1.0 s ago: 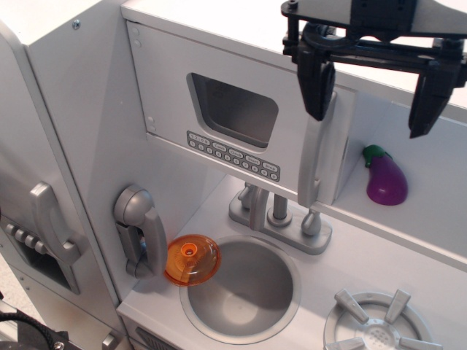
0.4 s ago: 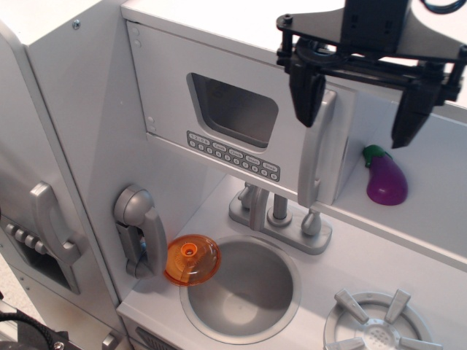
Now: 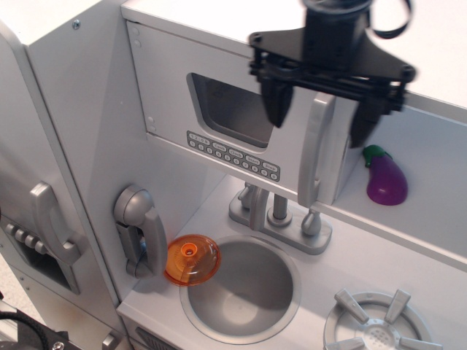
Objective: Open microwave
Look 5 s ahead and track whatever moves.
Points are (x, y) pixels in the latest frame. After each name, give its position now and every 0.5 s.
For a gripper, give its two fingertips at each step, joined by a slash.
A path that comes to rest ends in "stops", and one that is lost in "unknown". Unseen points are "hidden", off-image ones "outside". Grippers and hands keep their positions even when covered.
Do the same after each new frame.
white microwave door: (238, 115) (238, 115) (238, 115) (230, 122) (207, 144) (207, 144) (207, 144) (204, 145) (201, 147) (121, 170) (75, 169)
black robot gripper: (277, 126)/(355, 147) (266, 126)/(329, 141) (294, 136)/(328, 144) (282, 149)/(308, 156) (215, 180)/(242, 190) (255, 203)/(333, 230) (364, 222)/(457, 254) (308, 190)/(389, 216) (252, 157)/(322, 178) (149, 151)/(209, 176) (97, 154)/(158, 175)

